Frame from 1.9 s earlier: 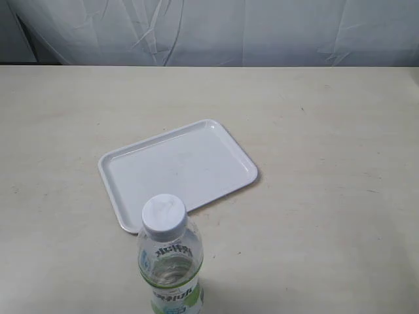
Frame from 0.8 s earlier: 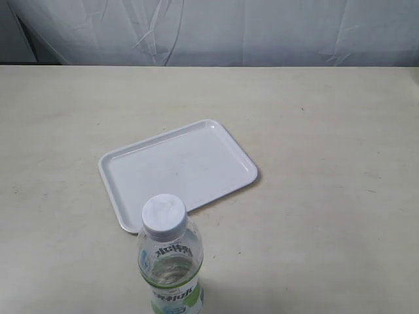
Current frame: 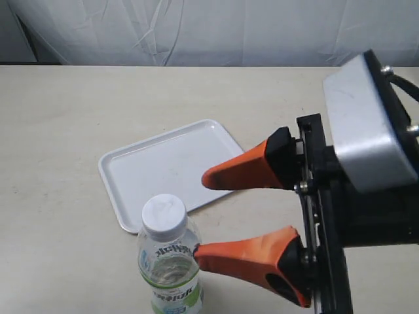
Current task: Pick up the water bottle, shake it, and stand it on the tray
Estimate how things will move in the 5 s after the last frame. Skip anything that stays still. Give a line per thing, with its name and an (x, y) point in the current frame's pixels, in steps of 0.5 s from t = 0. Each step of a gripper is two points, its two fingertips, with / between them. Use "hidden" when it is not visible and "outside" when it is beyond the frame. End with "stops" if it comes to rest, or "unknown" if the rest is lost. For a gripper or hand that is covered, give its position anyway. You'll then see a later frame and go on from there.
robot's right gripper: (197, 263)/(209, 182) (214, 284)/(226, 220) (197, 286)/(213, 222) (194, 304)/(211, 220) (189, 313)/(210, 213) (187, 297)/(209, 209) (177, 302)/(194, 214) (164, 300)/(182, 218) (158, 310)/(172, 225) (152, 301)/(168, 216) (129, 308)/(154, 219)

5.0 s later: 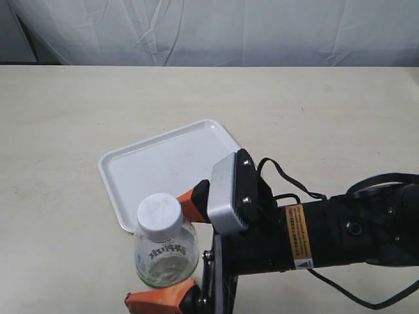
clear water bottle: (168, 260) (172, 252) (180, 139) (159, 46) (154, 13) (176, 70) (188, 108) (186, 100) (205, 94) (212, 101) (240, 105)
robot's right gripper: (129, 308)/(154, 219) (136, 275)/(159, 217) (135, 69)/(181, 34) (122, 11)/outside (150, 75)/(194, 41) (150, 93)/(192, 59) outside (102, 113)/(149, 77) (163, 70)/(209, 51) (131, 86)/(177, 63) (208, 90)/(248, 73)

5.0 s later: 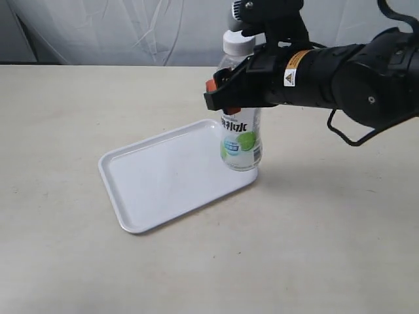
clear water bottle: (240, 105) (245, 65) (277, 54) (285, 124) (290, 163) (292, 176) (292, 163) (292, 111) (217, 109) (202, 114) (202, 114)
robot's right gripper: (208, 90)/(248, 73) (214, 21)/(261, 7) (243, 8)/outside (247, 104)/(290, 84) (262, 142)/(304, 121) (266, 144)/(308, 128) (257, 181)/(297, 161) (261, 93)/(308, 80) (180, 86)/(218, 74) (178, 99)/(215, 86) (170, 101)/(221, 84)

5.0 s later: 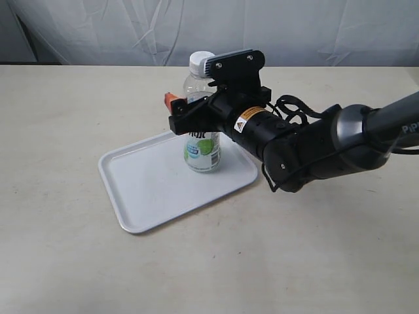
robot's right gripper: (170, 101)/(221, 84) (170, 34)/(234, 16) (238, 94)/(256, 82) (239, 102)/(245, 99) outside outside outside outside outside stops

